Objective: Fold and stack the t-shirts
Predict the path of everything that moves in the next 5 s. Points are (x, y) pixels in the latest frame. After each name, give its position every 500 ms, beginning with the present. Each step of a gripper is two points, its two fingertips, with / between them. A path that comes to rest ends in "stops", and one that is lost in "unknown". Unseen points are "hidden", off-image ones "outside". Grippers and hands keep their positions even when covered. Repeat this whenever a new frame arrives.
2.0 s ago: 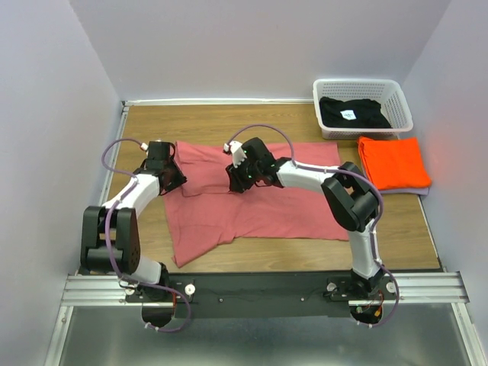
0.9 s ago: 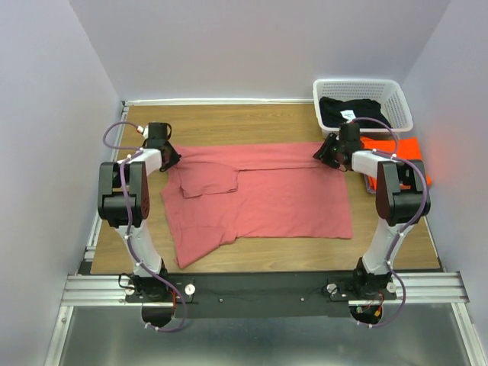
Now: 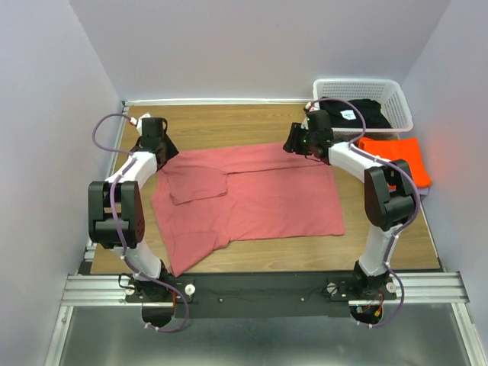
pink t-shirt: (242, 197) (242, 196) (241, 187) (240, 178) (239, 176) (239, 176) (239, 176) (239, 176) (239, 176) (239, 176) (237, 173)
robot's left gripper: (165, 156)/(172, 151) (169, 163)/(176, 159) (164, 142)/(177, 135) (148, 162)/(164, 152) (154, 207)/(165, 200) (156, 211)/(164, 206) (161, 206)/(161, 206) (161, 206)/(161, 206) (161, 206)/(161, 206) (160, 206)/(160, 206) (156, 192)/(156, 192)
robot's right gripper: (285, 147)/(295, 149) (280, 152)/(289, 153) (272, 134)/(284, 134) (290, 151)/(303, 152) (302, 180)/(316, 182) (305, 187)/(320, 189) (324, 193)/(339, 199) (326, 207)/(336, 213) (326, 210)/(334, 215) (330, 212)/(330, 212) (332, 195)/(332, 195)

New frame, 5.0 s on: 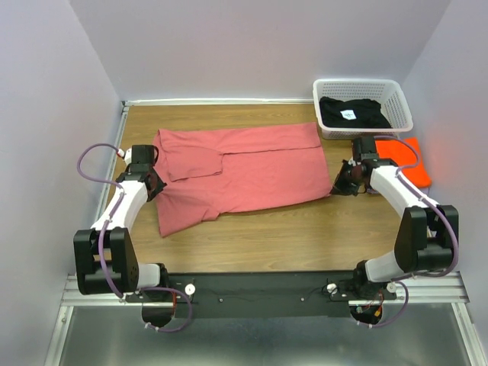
pink t-shirt: (237, 172) (237, 162) (237, 160) (237, 159) (236, 158) (236, 157) stops
robot's left gripper: (156, 191)/(156, 191) (156, 180)/(156, 180) (158, 174)/(158, 174) (158, 169)/(158, 169) (158, 163)/(158, 163) (158, 165)/(163, 162) (151, 177)/(170, 166) (169, 201)/(184, 193) (178, 179)/(178, 179) (185, 137)/(185, 137) (177, 131)/(189, 124)
robot's right gripper: (333, 193)/(333, 193) (333, 175)/(333, 175) (328, 166)/(328, 166) (326, 164)/(326, 164) (327, 160)/(327, 160) (324, 162)/(325, 163) (313, 153)/(328, 159) (306, 168)/(320, 173) stops

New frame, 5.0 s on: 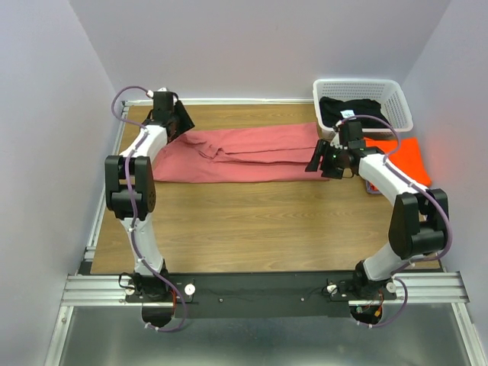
pink t-shirt: (239, 155) (239, 155) (239, 155) (239, 155) (239, 155) (239, 155) (238, 160) (238, 172) (237, 179) stops
robot's left gripper: (179, 131)/(191, 125) (159, 148)/(170, 139) (159, 161)/(170, 153) (157, 169)/(169, 161) (151, 182)/(164, 170) (155, 181)/(162, 173) (154, 180)/(154, 180) (143, 205)/(146, 202) (136, 197)/(144, 187) (157, 169)/(166, 162) (164, 164)/(171, 159)
robot's right gripper: (307, 170)/(321, 175) (304, 162)/(312, 165) (298, 157)/(301, 158) (301, 147)/(305, 148) (312, 161)/(316, 163) (311, 161)/(316, 165) (319, 173)/(322, 178) (326, 189)/(333, 197) (263, 165)/(271, 164) (213, 178)/(220, 174) (206, 179)/(213, 179)

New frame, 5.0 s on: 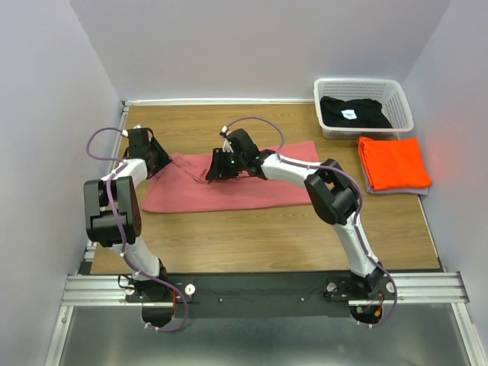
pink t-shirt: (237, 179) (237, 179) (238, 179) (239, 180) (239, 180) (239, 180) (239, 180) (239, 180) (242, 182) (254, 188) (266, 195)
robot's left gripper: (164, 164)/(171, 159) (167, 163)/(173, 158) (168, 161)/(174, 157) (171, 160)/(176, 157) (174, 160)/(174, 160) (174, 158)/(174, 158) (172, 158)/(175, 155) (158, 147)/(167, 141) (165, 195)/(173, 189) (178, 164)/(186, 159) (203, 125)/(214, 121)
robot's right gripper: (206, 179)/(213, 179) (207, 179)/(212, 180) (216, 181)/(216, 181) (216, 182)/(216, 182) (218, 182)/(218, 182) (217, 181)/(217, 181) (216, 180)/(218, 181) (227, 170)/(235, 171) (270, 193)/(280, 192) (269, 222)/(279, 219) (248, 215)/(258, 210)

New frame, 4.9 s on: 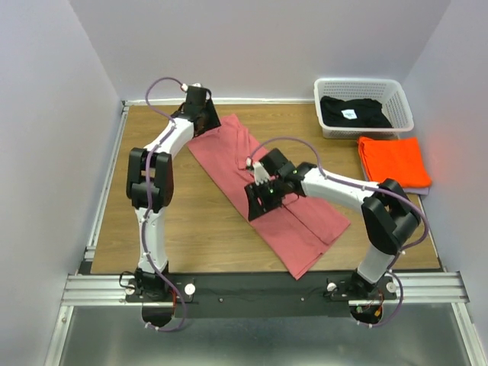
pink t-shirt: (266, 195) (266, 195) (266, 195) (266, 195) (266, 195) (266, 195) (262, 205) (261, 210) stops
robot's left gripper: (205, 128)/(216, 124) (180, 127)/(193, 123) (183, 169)/(196, 166) (190, 169)/(202, 166) (207, 160)/(218, 158) (211, 160)/(222, 158) (230, 149)/(241, 148) (233, 135)/(245, 135) (197, 143)/(210, 141) (190, 173)/(203, 172) (192, 171)/(205, 171)
robot's right gripper: (250, 219)/(260, 214) (245, 158)/(252, 156) (240, 142)/(244, 142) (238, 144)/(243, 144) (262, 162)/(270, 161) (288, 215)/(298, 214) (258, 246)/(267, 243) (253, 204)/(262, 202) (273, 144)/(279, 144) (277, 141)/(283, 142) (278, 142)/(284, 143)

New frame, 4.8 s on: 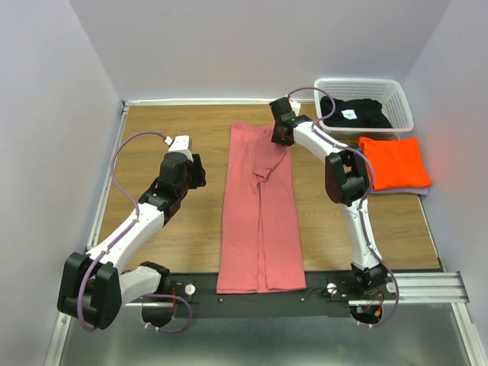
robot's left gripper: (192, 172)/(204, 171) (193, 172)/(205, 171) (194, 172)/(206, 172) (194, 172)/(206, 172) (208, 169)/(218, 169) (247, 166)/(254, 166) (252, 171)/(258, 170) (256, 171)/(259, 171) (257, 170)/(257, 170) (254, 163)/(254, 163) (251, 167)/(251, 167)

